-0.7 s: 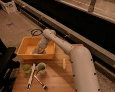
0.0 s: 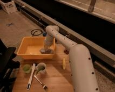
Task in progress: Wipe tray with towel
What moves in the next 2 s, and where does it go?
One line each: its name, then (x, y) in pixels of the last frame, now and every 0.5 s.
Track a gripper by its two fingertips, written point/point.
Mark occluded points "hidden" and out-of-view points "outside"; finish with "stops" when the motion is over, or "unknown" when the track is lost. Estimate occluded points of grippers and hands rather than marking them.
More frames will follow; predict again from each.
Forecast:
gray towel: (46, 51) (44, 50) (41, 51) (43, 51) (45, 50)
robot's right gripper: (46, 51)/(45, 51) (42, 48)/(41, 48) (40, 52)/(39, 52) (44, 53)/(43, 53) (44, 48)/(43, 48)

